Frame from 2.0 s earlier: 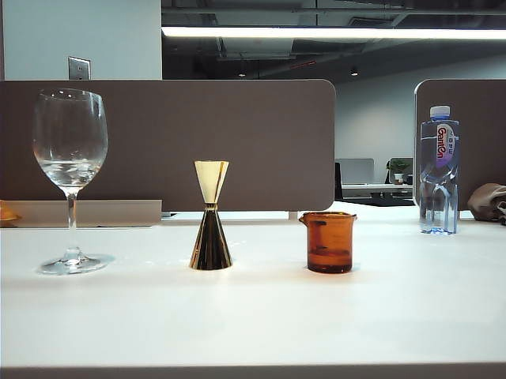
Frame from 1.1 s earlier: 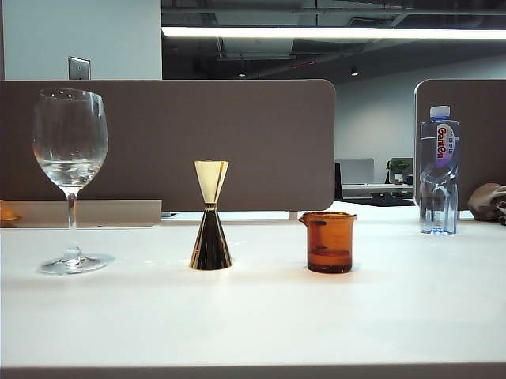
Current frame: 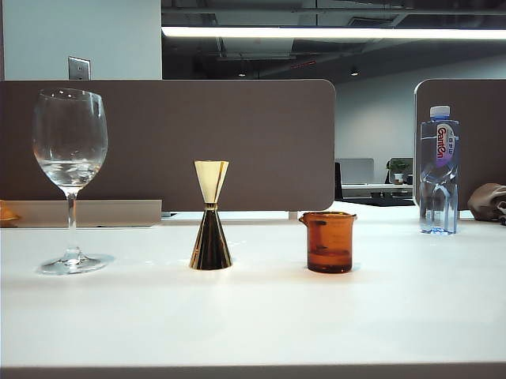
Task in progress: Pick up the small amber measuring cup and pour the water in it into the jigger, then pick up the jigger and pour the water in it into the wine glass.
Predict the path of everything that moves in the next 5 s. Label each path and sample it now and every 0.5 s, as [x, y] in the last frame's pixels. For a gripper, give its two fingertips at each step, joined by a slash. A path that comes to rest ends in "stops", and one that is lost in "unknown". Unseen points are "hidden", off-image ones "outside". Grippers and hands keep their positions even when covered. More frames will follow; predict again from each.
robot's right gripper: outside outside outside outside outside outside outside outside outside [474, 13]/[486, 21] [400, 161]/[417, 173]

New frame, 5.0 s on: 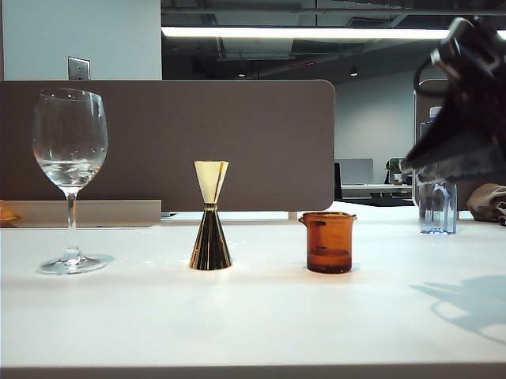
small amber measuring cup: [328, 242] [328, 242] [328, 242] [328, 242] [328, 242] [328, 242] [328, 242] [332, 241] [333, 238] [340, 225] [334, 188]
robot's right gripper: [401, 162]/[417, 174] [380, 214]/[401, 221] [326, 244]/[379, 244] [307, 246]/[361, 246] [298, 256]/[352, 258] [288, 247]/[341, 250] [294, 248]/[343, 250] [301, 252]/[337, 253] [303, 250]/[334, 252] [310, 245]/[341, 246] [307, 205]/[337, 208]

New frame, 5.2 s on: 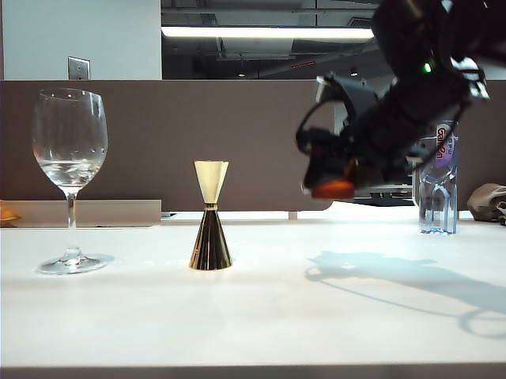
small amber measuring cup: [330, 171] [288, 121] [276, 125] [262, 136] [259, 135] [252, 127] [244, 120] [242, 113] [239, 102] [236, 98] [232, 96]
robot's right gripper: [303, 187]/[333, 191] [262, 136]/[291, 137] [247, 136]/[276, 135] [237, 155]/[264, 148] [241, 158]/[265, 147] [233, 143]/[255, 128] [231, 145]/[247, 125] [233, 142]/[244, 118] [231, 131]/[240, 105] [226, 129]/[232, 102] [223, 128]/[225, 99]

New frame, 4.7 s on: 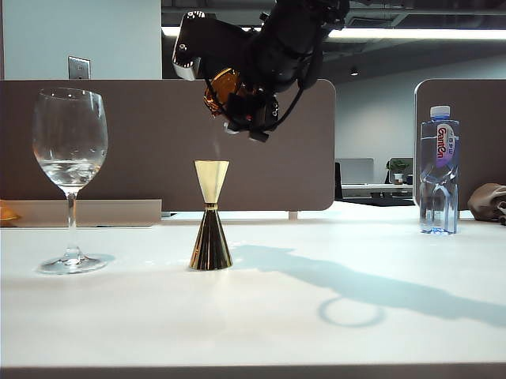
small amber measuring cup: [235, 97] [230, 95] [229, 94] [229, 93] [229, 87] [247, 104] [289, 152] [318, 182] [322, 219] [324, 232] [326, 239]
robot's right gripper: [226, 128]/[230, 100] [221, 126]/[221, 97] [222, 125]/[220, 94] [224, 120]/[219, 88] [225, 113]/[219, 81] [222, 110]/[219, 78] [264, 170]/[292, 162] [289, 185]/[321, 193] [294, 225]/[327, 231] [296, 245]/[330, 251] [294, 248]/[334, 255]

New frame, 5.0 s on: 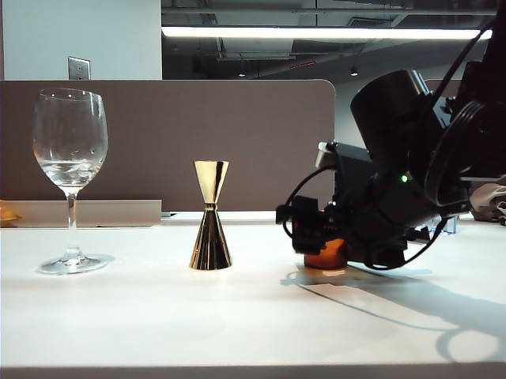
robot's right gripper: [294, 248]/[335, 255] [293, 253]/[355, 261] [297, 250]/[363, 254] [255, 238]/[326, 243] [216, 213]/[288, 223] [179, 201]/[241, 197] [176, 205]/[234, 199] [179, 202]/[231, 203] [172, 197]/[222, 202] [171, 206]/[221, 211] [182, 216]/[218, 219]

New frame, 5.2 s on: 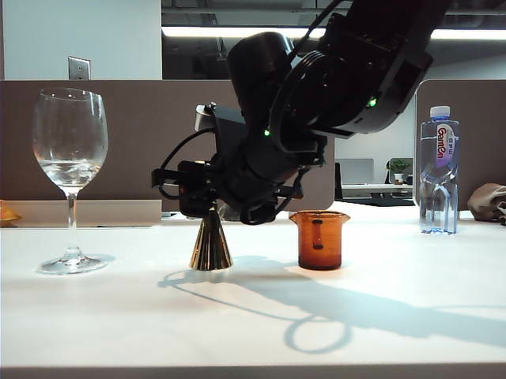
gold jigger: [210, 215] [210, 214] [209, 213] [212, 202] [206, 160] [184, 107] [169, 79] [154, 79] [142, 95] [136, 103] [135, 103]
robot's right gripper: [184, 216]/[217, 219] [191, 217]/[210, 219] [193, 210]/[207, 212] [202, 210]/[213, 210] [196, 172]/[207, 171] [166, 100]/[177, 100] [158, 75]/[169, 76] [138, 81]/[149, 81] [126, 95]/[137, 95] [120, 113]/[131, 110] [119, 107]/[128, 104]

